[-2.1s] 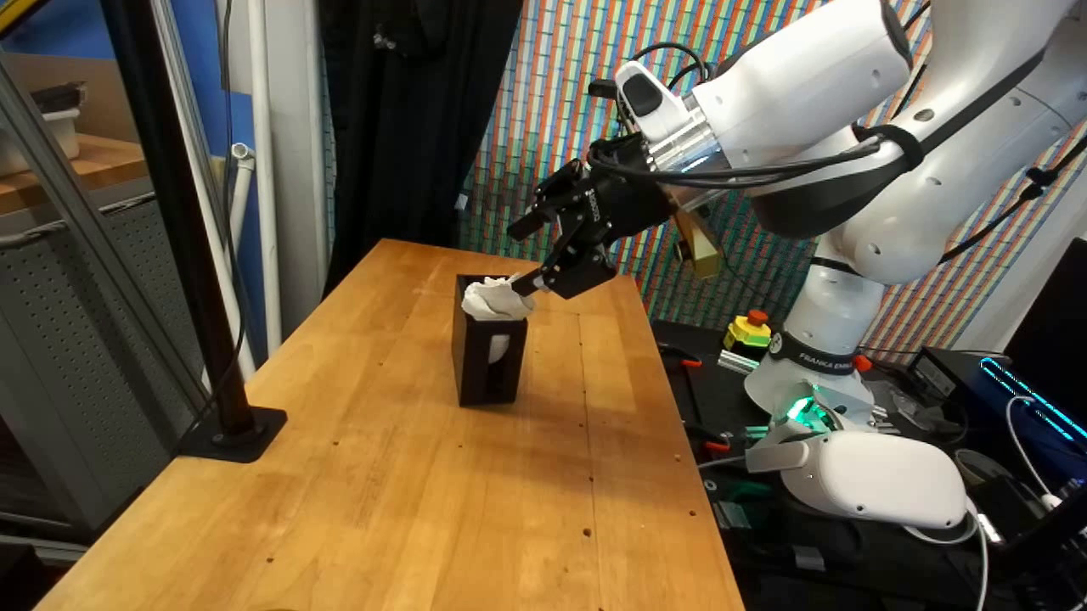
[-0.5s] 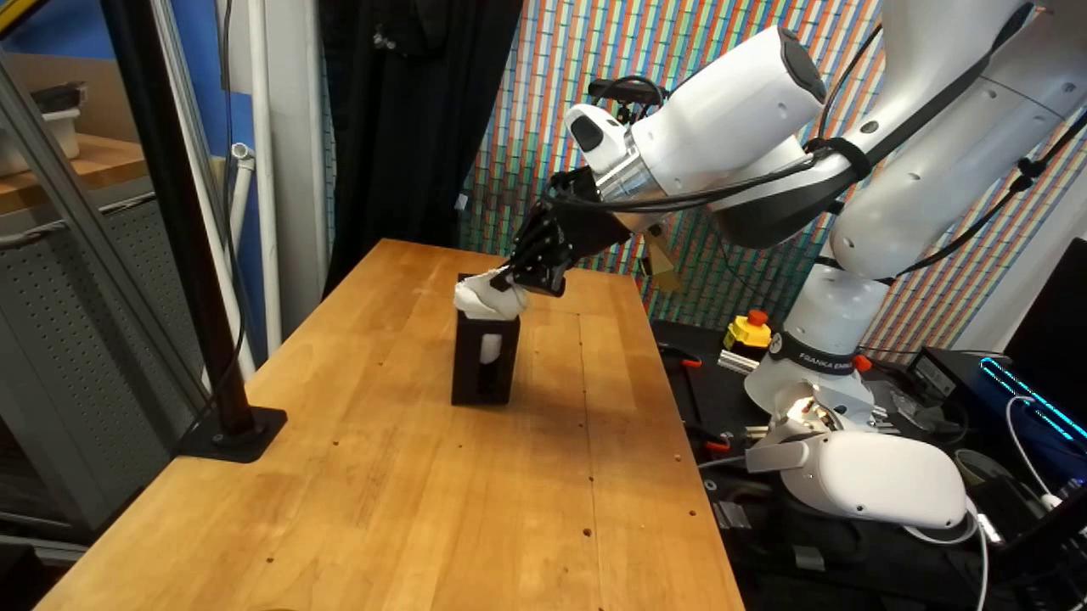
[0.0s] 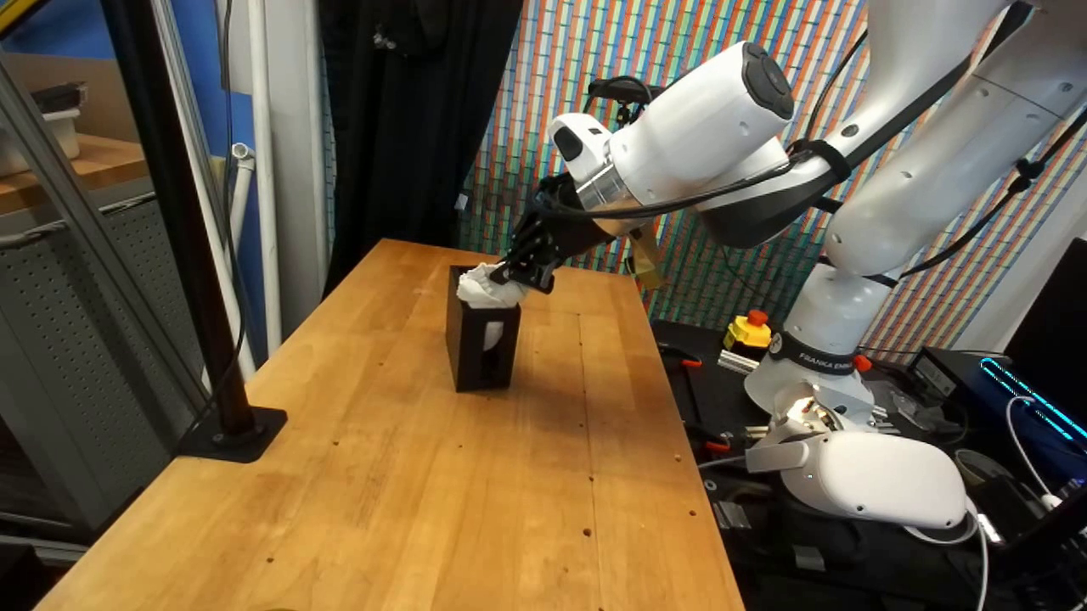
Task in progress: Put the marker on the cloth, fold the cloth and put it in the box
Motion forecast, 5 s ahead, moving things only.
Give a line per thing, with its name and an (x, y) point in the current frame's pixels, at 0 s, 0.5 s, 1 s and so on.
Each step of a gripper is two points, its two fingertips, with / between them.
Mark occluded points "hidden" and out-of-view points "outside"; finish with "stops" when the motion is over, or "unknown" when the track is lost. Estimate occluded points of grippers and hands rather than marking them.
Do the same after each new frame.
black plastic box: (482, 329) (483, 329) (486, 328) (486, 328) (483, 331) (489, 332) (489, 336) (488, 349) (488, 362) stops
white cloth: (489, 300) (489, 302) (493, 304) (492, 306) (488, 310) (493, 318) (494, 324) (493, 333) (493, 342) stops
gripper: (495, 274)/(495, 278) (494, 282)/(494, 286) (497, 297)/(497, 301) (493, 303)/(493, 308) (488, 319)/(489, 323) (495, 333)/(496, 337) (495, 334)/(496, 339) (489, 320)/(492, 336) (482, 291)/(489, 338) (475, 278)/(480, 330) (470, 295)/(472, 316)

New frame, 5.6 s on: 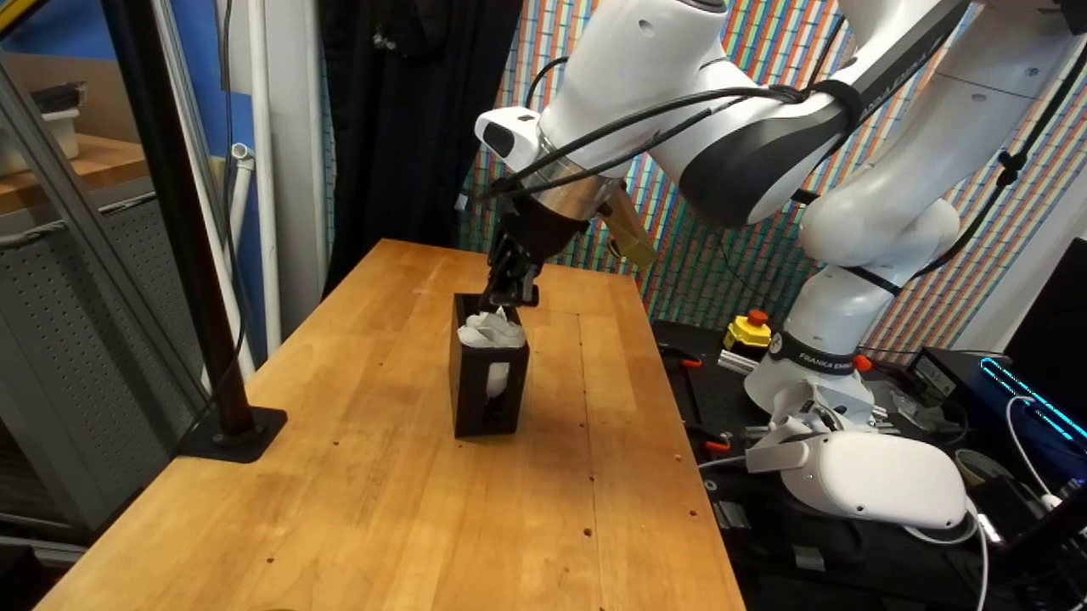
gripper: (485, 303)/(486, 306) (499, 317)/(500, 321) (505, 317)/(506, 321) (515, 319)/(516, 323) (513, 322)/(514, 325) (497, 321)/(499, 324) (491, 334)/(492, 338) (480, 359)/(481, 362) (477, 361)/(479, 364) (477, 361)/(478, 364) (464, 348)/(465, 352)

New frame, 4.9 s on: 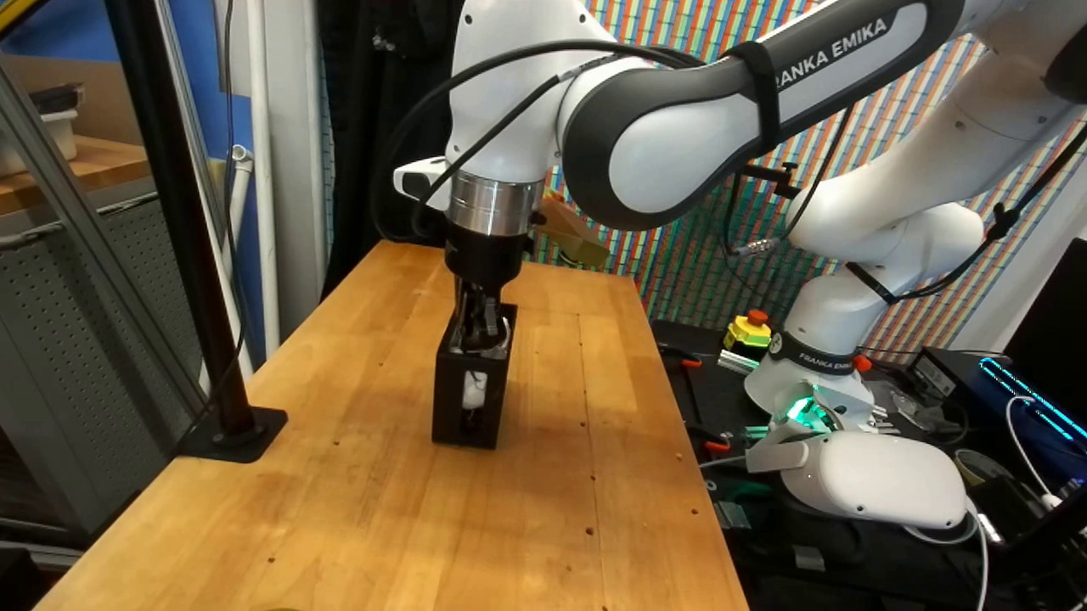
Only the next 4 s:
black plastic box: (476, 375) (472, 375) (472, 375) (472, 376) (473, 386) (476, 410) (485, 438) stops
white cloth: (479, 360) (476, 356) (476, 357) (476, 360) (475, 370) (476, 393) (489, 425) (487, 426) (476, 422)
gripper: (469, 356)/(470, 359) (455, 320)/(456, 324) (466, 297)/(467, 301) (496, 337)/(497, 340) (496, 349)/(497, 353) (500, 384)/(502, 388) (517, 432)/(519, 437) (514, 431)/(516, 435) (485, 398)/(485, 402)

